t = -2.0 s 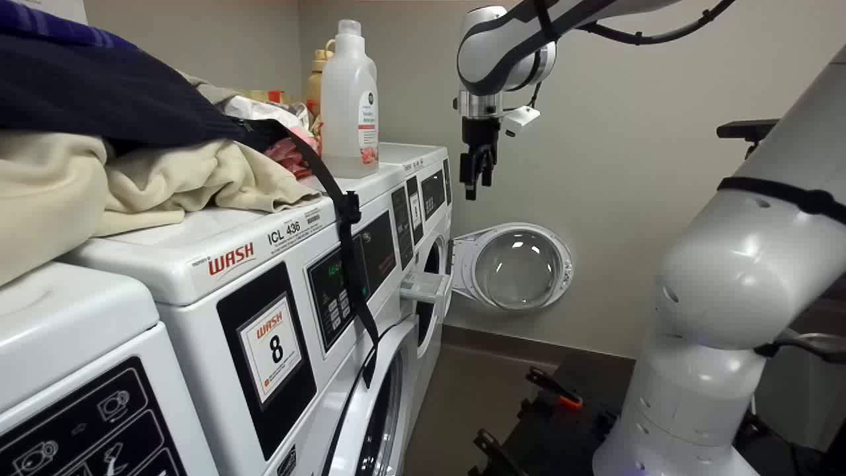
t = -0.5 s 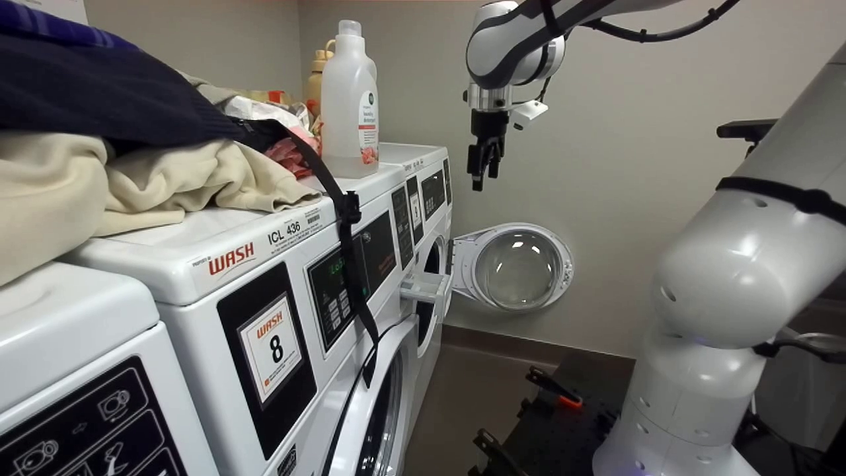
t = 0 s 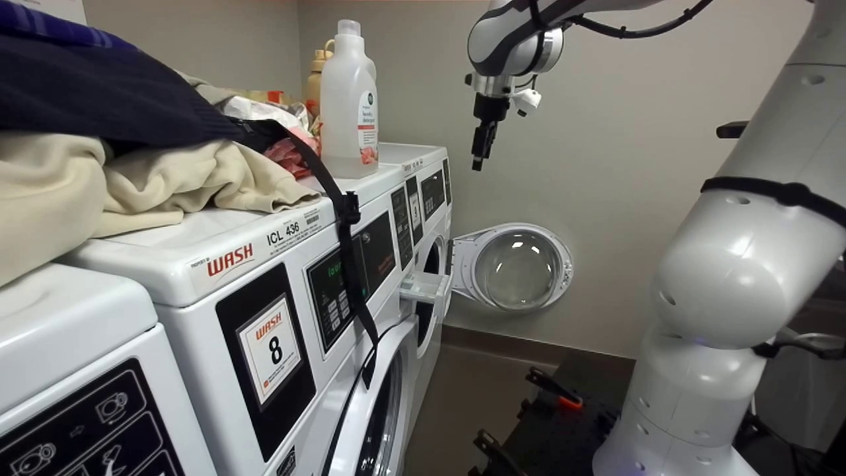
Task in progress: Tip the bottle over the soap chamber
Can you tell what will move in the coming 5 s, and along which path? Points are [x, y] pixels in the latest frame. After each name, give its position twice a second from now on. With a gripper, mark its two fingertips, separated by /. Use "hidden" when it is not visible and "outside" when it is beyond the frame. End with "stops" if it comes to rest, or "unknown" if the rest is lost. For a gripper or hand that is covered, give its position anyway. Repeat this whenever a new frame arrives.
translucent detergent bottle: [350, 106] [350, 106] [350, 106] [350, 106] [350, 106] [350, 106] [350, 106] [356, 105] [364, 104] [376, 108] [400, 127]
gripper: [484, 157]/[477, 169] [440, 142]/[440, 152] [416, 128]/[416, 135] [410, 114]/[408, 116] [390, 113]/[388, 113] [371, 112]/[370, 113] [364, 117]/[363, 117] [360, 116]/[360, 116] [362, 117]/[362, 116] [382, 115]/[381, 115] [419, 98]/[419, 97]

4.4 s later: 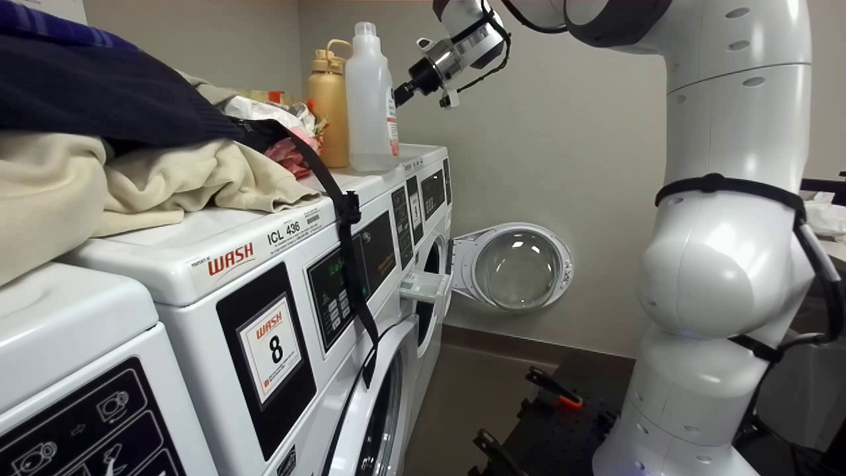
translucent detergent bottle: [371, 104] [395, 123] [418, 142] [440, 162] [443, 189] [465, 195] [486, 201] [472, 195] [461, 192] [455, 194] [448, 195]
gripper: [376, 116]/[375, 116] [411, 101]/[410, 100] [449, 110]/[448, 110] [453, 154]/[451, 157] [455, 172]/[455, 176] [469, 170]/[469, 175] [481, 168]/[483, 174] [468, 167]/[472, 173] [439, 163]/[443, 168] [429, 162]/[435, 166] [424, 160]/[430, 165]

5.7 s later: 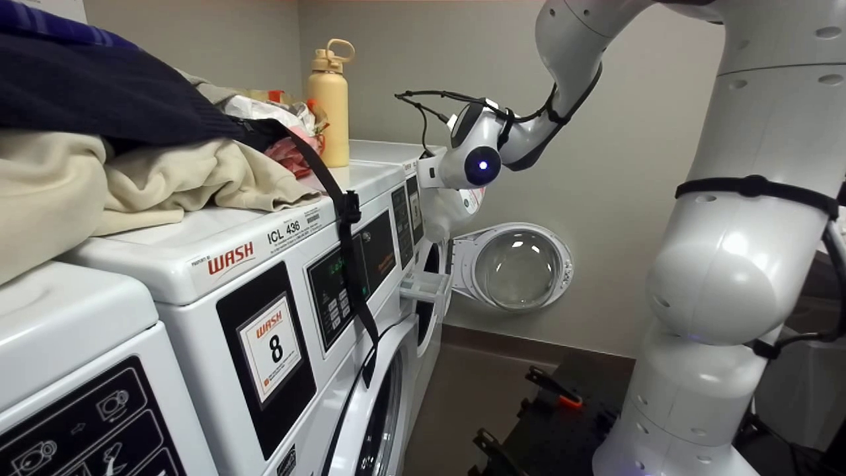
translucent detergent bottle: [447, 206] [451, 210] [459, 212] [469, 212] [472, 216] [457, 227] [441, 225] [436, 168] [433, 80] [412, 55] [389, 57]
gripper: [429, 172]/[435, 177] [431, 177]/[437, 182] [434, 179]/[440, 183] [449, 182]/[455, 188] [465, 181]/[469, 187] [469, 188]/[471, 194] [447, 201]/[447, 207] [450, 149]/[450, 153] [452, 80]/[450, 81] [428, 42]/[425, 42] [408, 71]/[405, 70]

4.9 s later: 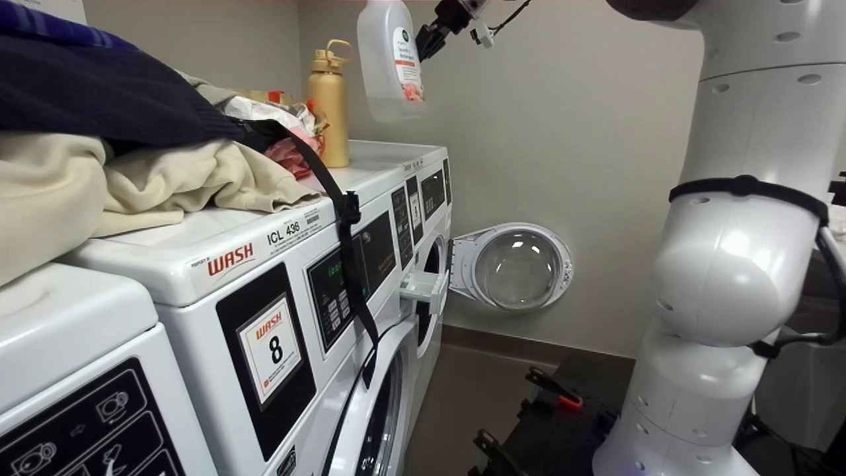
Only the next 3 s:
translucent detergent bottle: [390, 54] [382, 75] [381, 91] [379, 103] stops
gripper: [410, 68]/[407, 67] [400, 86]/[397, 86] [397, 100]/[395, 100] [396, 111]/[393, 111] [399, 95]/[392, 95] [414, 91]/[403, 91] [435, 90]/[426, 93]

